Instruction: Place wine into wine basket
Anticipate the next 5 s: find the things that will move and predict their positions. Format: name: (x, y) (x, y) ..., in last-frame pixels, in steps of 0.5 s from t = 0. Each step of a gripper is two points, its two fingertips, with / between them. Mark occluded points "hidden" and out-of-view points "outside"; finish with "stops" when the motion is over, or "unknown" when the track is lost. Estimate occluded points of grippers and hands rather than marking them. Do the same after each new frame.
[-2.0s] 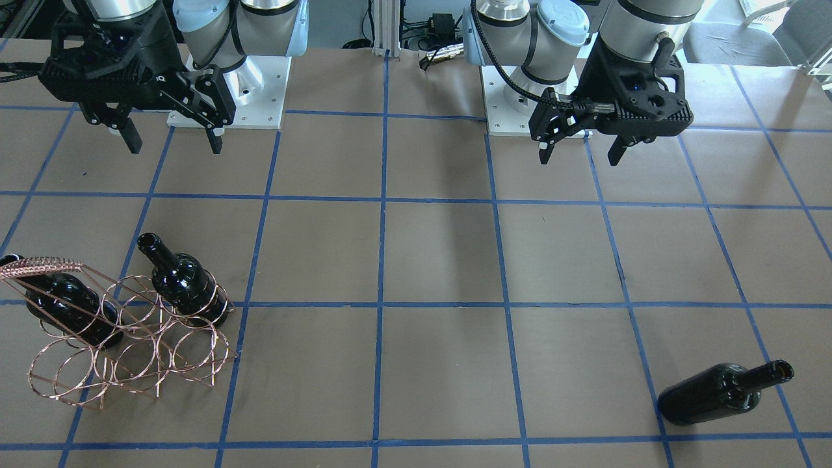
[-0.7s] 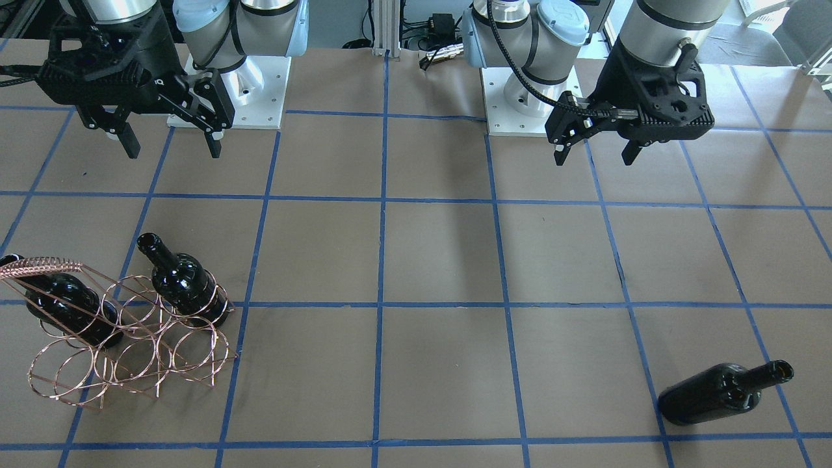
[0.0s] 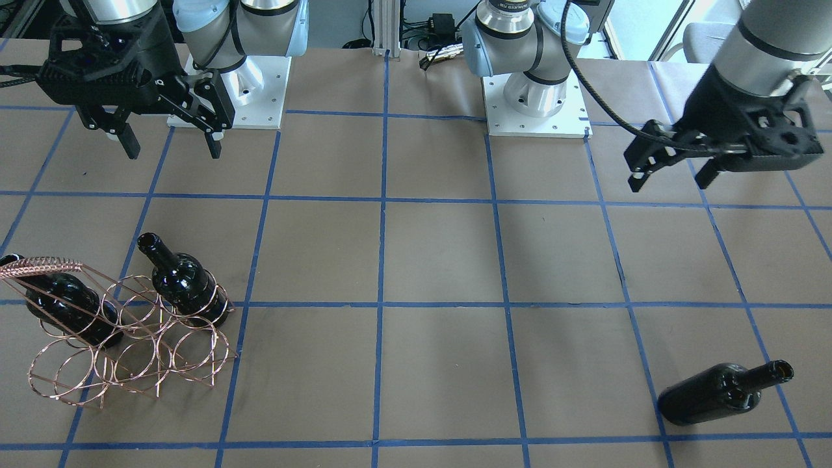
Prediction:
dark wine bottle: (718, 394) (718, 394) (718, 394) (718, 394) (718, 394) (718, 394) (718, 394) (719, 393) (715, 387) (677, 367) (586, 337)
robot's left gripper: (691, 186)/(630, 188) (785, 241)/(721, 244) (816, 300)/(752, 301) (816, 349)/(753, 349) (806, 376)/(745, 375) (794, 386)/(735, 384) (774, 380)/(733, 378) (763, 376)/(743, 375) (772, 370)/(752, 369) (719, 344)/(699, 344) (615, 315)/(595, 314)

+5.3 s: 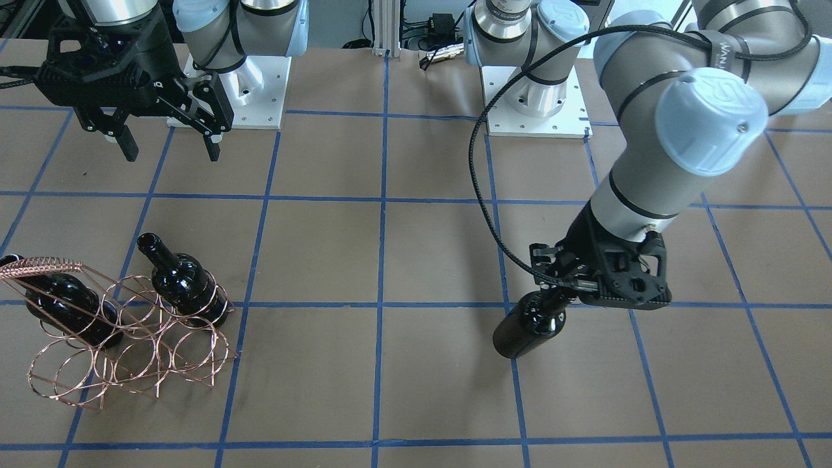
dark wine bottle: (533, 320) (465, 283) (416, 256) (408, 249) stops
robot's left gripper: (564, 297)/(545, 295) (470, 257)/(450, 254) (427, 232)/(408, 228) (422, 227)/(404, 223) (425, 226)/(399, 220) (467, 224)/(408, 214) (606, 242)/(542, 242) (723, 238)/(665, 250) (742, 208)/(682, 220) (734, 201)/(674, 212) (727, 200)/(668, 210)
robot's right gripper: (209, 158)/(131, 157) (207, 158)/(128, 157) (193, 161)/(114, 158) (191, 159)/(112, 156) (192, 158)/(112, 155) (200, 146)/(120, 144) (271, 141)/(197, 141) (384, 177)/(314, 172) (431, 206)/(369, 195) (427, 216)/(370, 207) (431, 219)/(376, 211)

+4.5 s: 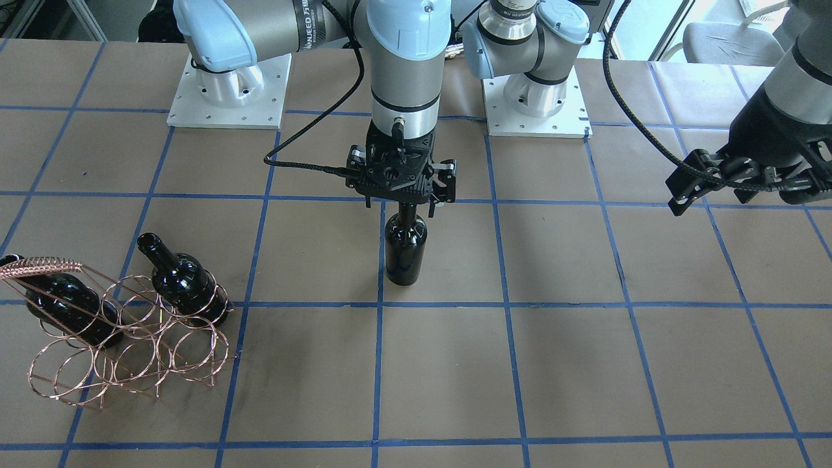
dark wine bottle: (406, 244) (406, 244) (406, 244) (406, 244) (406, 242) (316, 198) (207, 144) (121, 160) (71, 197) (75, 227) (79, 257)
robot's left gripper: (735, 201)/(675, 212) (727, 200)/(668, 210) (724, 199)/(665, 209) (723, 199)/(664, 209) (722, 200)/(663, 209) (721, 200)/(662, 210) (721, 200)/(661, 210) (695, 200)/(634, 207) (649, 189)/(584, 193) (626, 185)/(563, 187) (626, 185)/(563, 187)
robot's right gripper: (427, 216)/(370, 207) (431, 219)/(376, 211) (428, 222)/(383, 215) (422, 222)/(396, 219) (416, 219)/(397, 217) (348, 180)/(326, 177) (196, 95)/(170, 94) (80, 75)/(50, 74) (30, 146)/outside (37, 197)/(5, 201) (38, 222)/(7, 228)

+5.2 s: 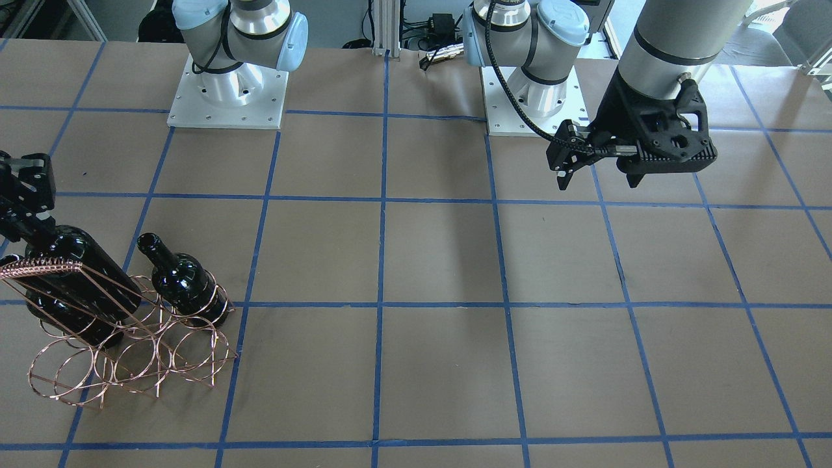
dark wine bottle: (81, 266) (86, 271) (91, 275) (95, 279) (101, 283) (110, 289) (121, 295) stops
robot's left gripper: (626, 185)/(563, 187) (629, 182)/(565, 184) (624, 181)/(561, 182) (609, 174)/(548, 173) stops
robot's right gripper: (35, 228)/(4, 234) (43, 235)/(13, 241) (50, 238)/(21, 244) (50, 248)/(21, 254) (61, 256)/(33, 262) (76, 268)/(50, 274) (86, 281)/(61, 287) (93, 281)/(69, 287) (83, 274)/(13, 287) (130, 185)/(43, 192) (211, 138)/(132, 140)

